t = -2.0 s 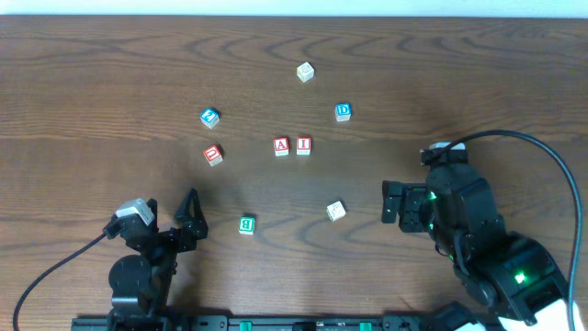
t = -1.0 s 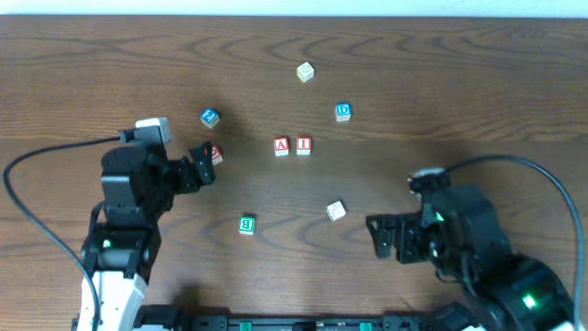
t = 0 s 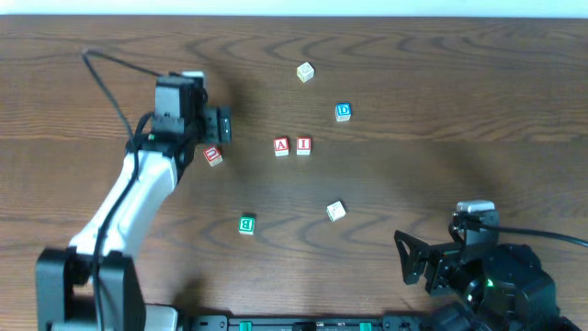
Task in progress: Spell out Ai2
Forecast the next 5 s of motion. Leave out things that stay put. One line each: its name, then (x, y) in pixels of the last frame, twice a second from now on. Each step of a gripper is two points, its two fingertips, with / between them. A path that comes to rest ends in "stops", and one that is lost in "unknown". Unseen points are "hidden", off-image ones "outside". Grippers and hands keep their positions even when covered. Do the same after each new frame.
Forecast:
robot's left gripper: (182, 113)/(224, 114) (188, 97)/(225, 110) (182, 107)/(220, 121) (189, 106)/(222, 122) (193, 110)/(222, 124) (197, 111)/(220, 123) (198, 109)/(220, 121) (203, 114)/(220, 123) (206, 115)/(217, 121) (207, 116)/(216, 120) (204, 97)/(214, 100)

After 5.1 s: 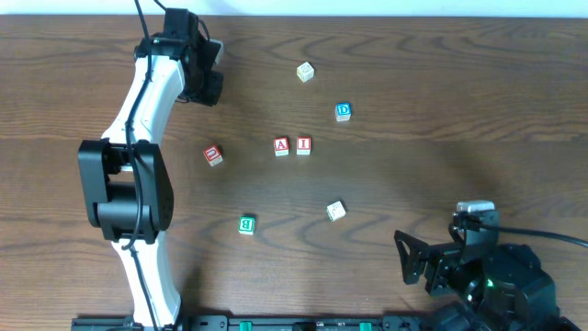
robot's left gripper: (204, 93)/(214, 96) (273, 100)/(284, 102) (321, 125)/(332, 126) (324, 132)/(335, 133) (323, 142)/(334, 143) (322, 143)/(332, 143) (321, 143)/(332, 143) (320, 144)/(330, 145) (320, 146)/(330, 147) (318, 145)/(332, 146) (320, 142)/(335, 143)

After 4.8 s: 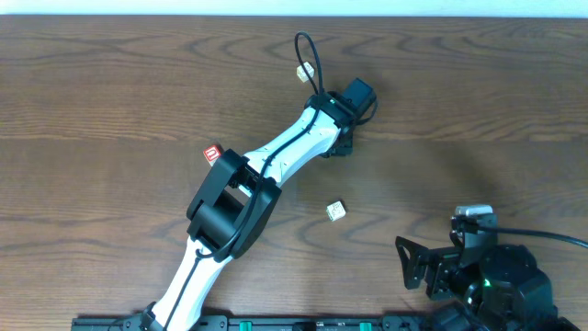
robot's left gripper: (318, 145)/(333, 146) (320, 132)/(337, 134) (330, 121)/(332, 121) (342, 143)/(343, 143) (346, 149)/(346, 149) (343, 145)/(344, 145) (337, 144)/(337, 144) (331, 142)/(332, 142) stops

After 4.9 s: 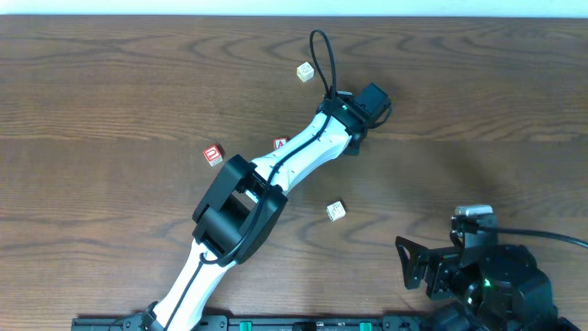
robot's left gripper: (329, 141)/(330, 141) (327, 139)/(328, 140) (331, 121)/(332, 121) (258, 115)/(259, 115) (257, 119)/(258, 119) (262, 116)/(262, 116) (256, 128)/(257, 128) (265, 146)/(266, 146) (268, 143)/(269, 143) (273, 143)/(273, 143) (274, 141)/(275, 141)

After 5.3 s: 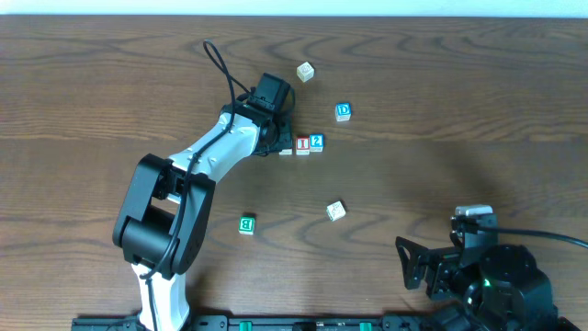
robot's left gripper: (276, 141)/(277, 141) (278, 141)/(279, 141) (281, 139)/(282, 139) (281, 140)/(282, 140) (275, 140)/(276, 140) (228, 95)/(265, 93) (184, 88)/(242, 86) (152, 133)/(214, 134) (85, 219)/(152, 215) (129, 214)/(181, 212) (147, 216)/(193, 213)

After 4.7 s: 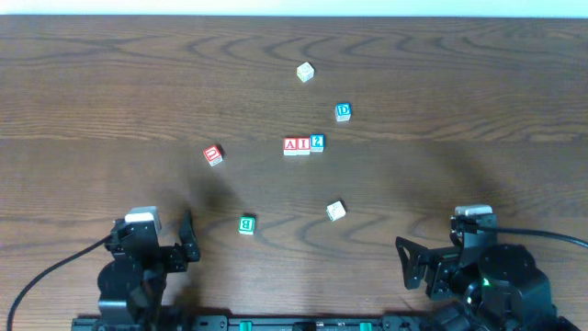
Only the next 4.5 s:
robot's left gripper: (139, 214)/(188, 211) (151, 216)/(196, 214) stops
robot's right gripper: (398, 240)/(447, 234) (398, 240)/(447, 234) (398, 240)/(447, 234) (398, 240)/(447, 234) (398, 240)/(448, 234) (424, 218)/(479, 215) (425, 220)/(477, 222) (408, 230)/(455, 230) stops

